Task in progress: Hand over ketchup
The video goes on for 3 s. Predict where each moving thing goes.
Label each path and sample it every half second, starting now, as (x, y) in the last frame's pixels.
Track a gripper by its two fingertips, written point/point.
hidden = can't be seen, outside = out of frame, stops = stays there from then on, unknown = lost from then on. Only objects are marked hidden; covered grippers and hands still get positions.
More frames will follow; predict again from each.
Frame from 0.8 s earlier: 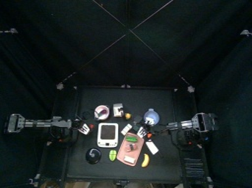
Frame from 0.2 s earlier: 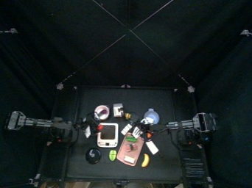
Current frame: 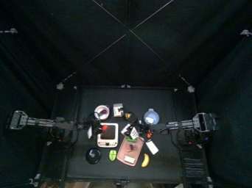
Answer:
red ketchup bottle: (104, 128) (111, 129) (113, 129) (116, 130) stops
left gripper: (104, 130)/(105, 126) (111, 131)/(111, 127) (113, 131)/(114, 127) (115, 132)/(116, 128) (116, 132)/(117, 128) (116, 132)/(116, 128) (115, 135)/(116, 126)
right gripper: (126, 135)/(126, 127) (121, 133)/(122, 126) (120, 134)/(121, 126) (118, 134)/(120, 126) (118, 133)/(119, 126) (117, 132)/(118, 128) (117, 132)/(118, 128)

